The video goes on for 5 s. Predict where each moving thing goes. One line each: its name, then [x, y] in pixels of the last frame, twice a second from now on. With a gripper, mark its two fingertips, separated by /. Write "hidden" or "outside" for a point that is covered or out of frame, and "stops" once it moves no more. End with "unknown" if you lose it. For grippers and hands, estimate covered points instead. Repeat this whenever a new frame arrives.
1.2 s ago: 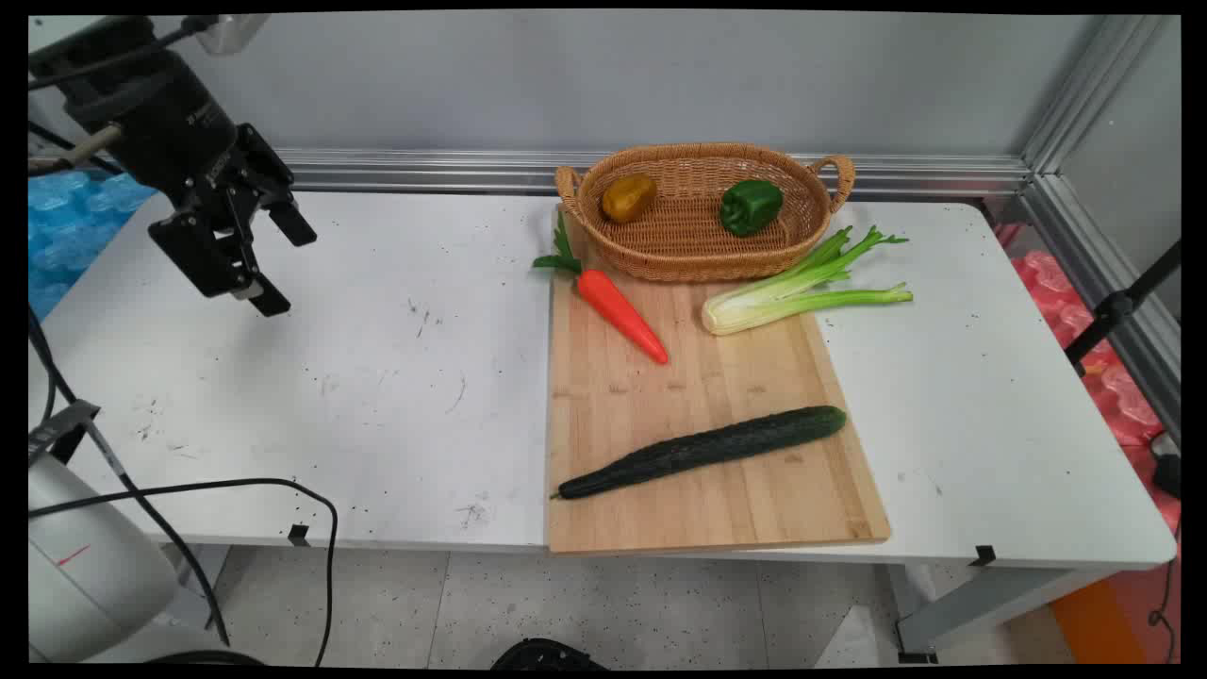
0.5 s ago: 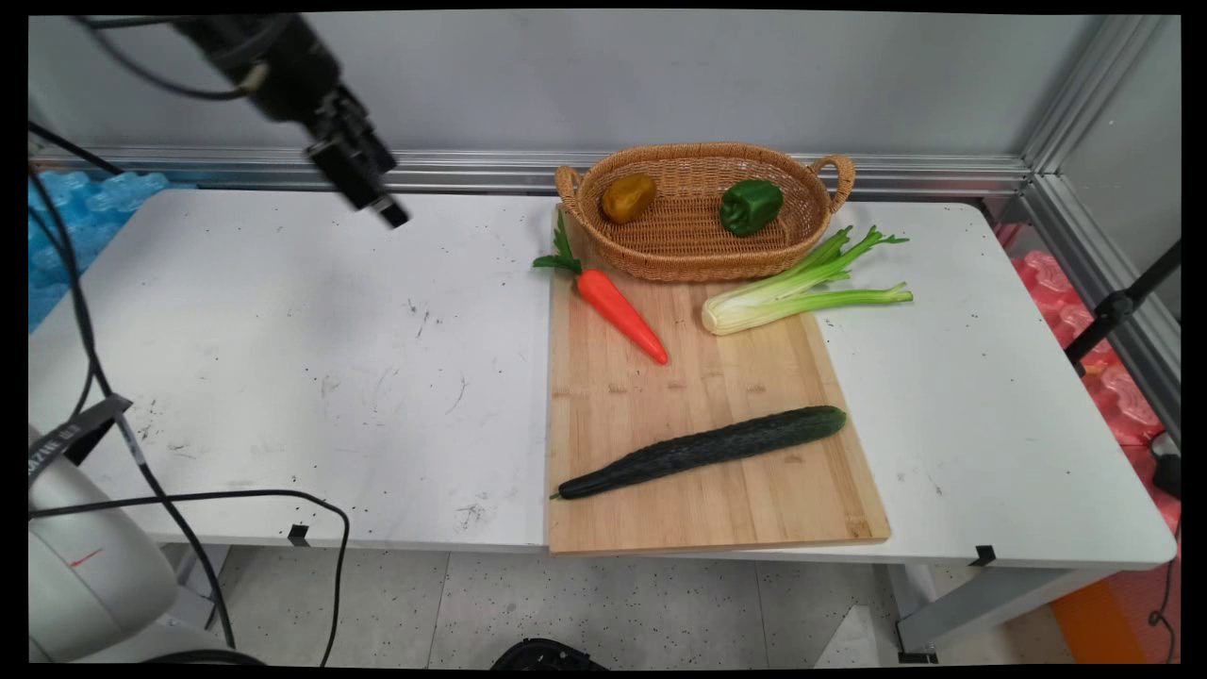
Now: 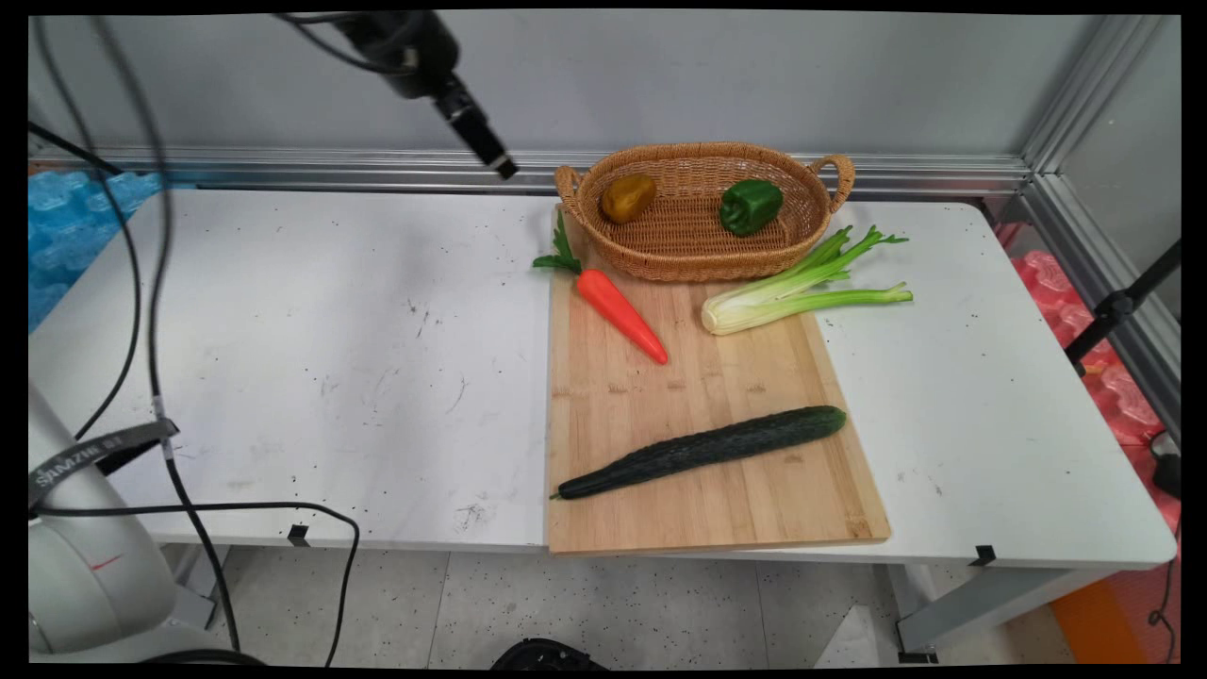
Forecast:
yellow-brown potato: [628, 198] [628, 198] [628, 198] [628, 198] [632, 201] [639, 204] [649, 176] [654, 147] [651, 138] [677, 179] [722, 226]
black two-finger gripper: [509, 174]/[492, 138] [567, 176]/[551, 144] [624, 179]/[609, 151] [646, 205]/[628, 174] [654, 219]/[635, 190] [656, 221]/[639, 196] [664, 194]/[648, 169] [668, 167]/[653, 140] [664, 160]/[651, 132] [691, 201]/[677, 171] [741, 247]/[722, 217]

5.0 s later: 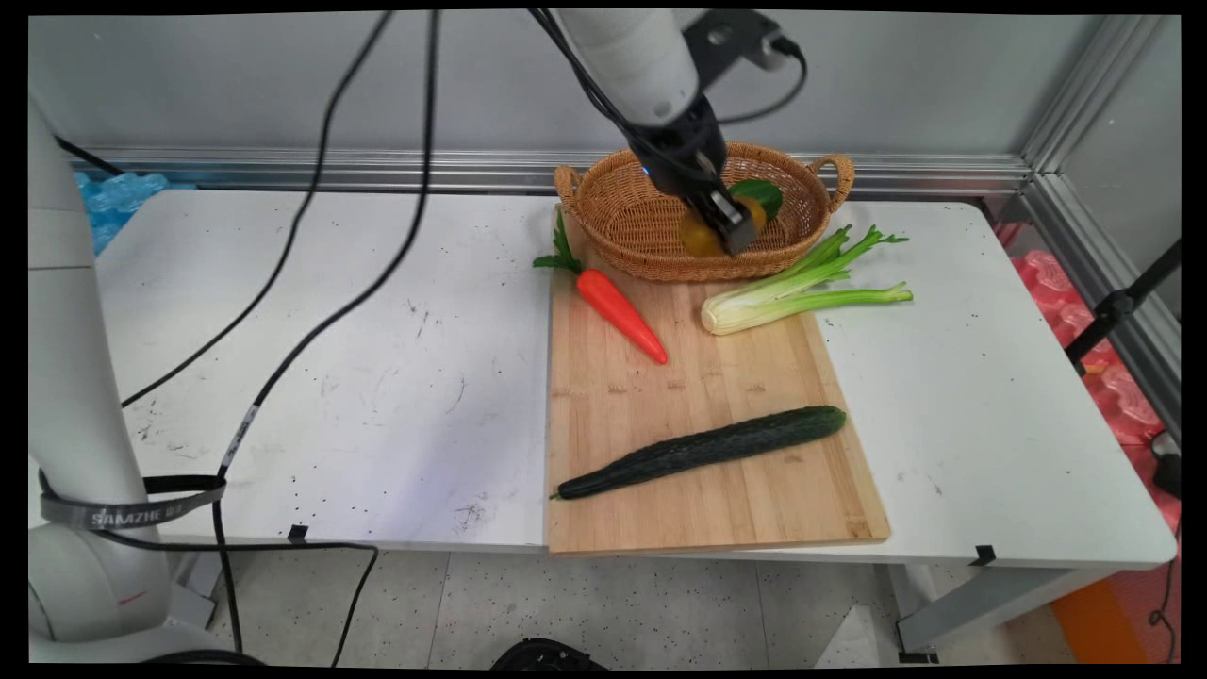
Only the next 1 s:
yellow-brown potato: [722, 226] [752, 283] [769, 317]
black two-finger gripper: [741, 247]/[722, 217] [773, 302]/[753, 273] [792, 336]/[771, 307]

